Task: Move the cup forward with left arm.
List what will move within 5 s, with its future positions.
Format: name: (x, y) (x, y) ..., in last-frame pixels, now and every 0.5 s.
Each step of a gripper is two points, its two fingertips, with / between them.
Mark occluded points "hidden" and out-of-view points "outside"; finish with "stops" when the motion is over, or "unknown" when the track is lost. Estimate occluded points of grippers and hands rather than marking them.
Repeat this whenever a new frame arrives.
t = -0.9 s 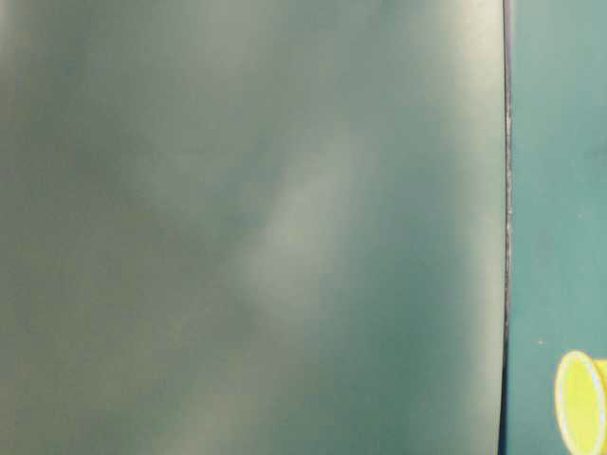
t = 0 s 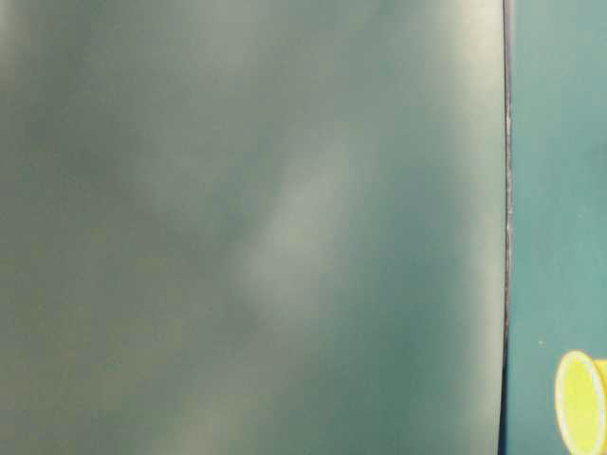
yellow plastic cup: (584, 403) (584, 403) (584, 403) (584, 403) (584, 403) (584, 403) (584, 398) (586, 389) (586, 380) (578, 369) (591, 393)
black robot gripper: outside outside outside outside outside (598, 434)/(605, 453) (599, 411)/(605, 448) (599, 388)/(605, 439) (599, 379)/(605, 428) (590, 370)/(605, 413) (597, 397)/(605, 434)

